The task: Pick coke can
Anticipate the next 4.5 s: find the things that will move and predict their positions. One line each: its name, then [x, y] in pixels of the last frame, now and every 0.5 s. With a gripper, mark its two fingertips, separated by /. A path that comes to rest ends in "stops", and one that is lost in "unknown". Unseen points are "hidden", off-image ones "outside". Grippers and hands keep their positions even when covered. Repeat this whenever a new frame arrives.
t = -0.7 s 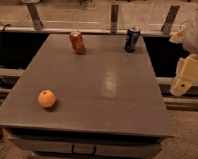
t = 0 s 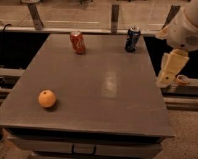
robot gripper: [161, 85]/[156, 37] [138, 72]/[136, 28] [116, 59]/[115, 20] [110, 57]/[111, 19] [95, 52]/[101, 17] [83, 50]/[93, 20] [71, 48]/[85, 22] [68, 50]/[80, 30] [66, 48]/[74, 37] [69, 44]/[72, 36]

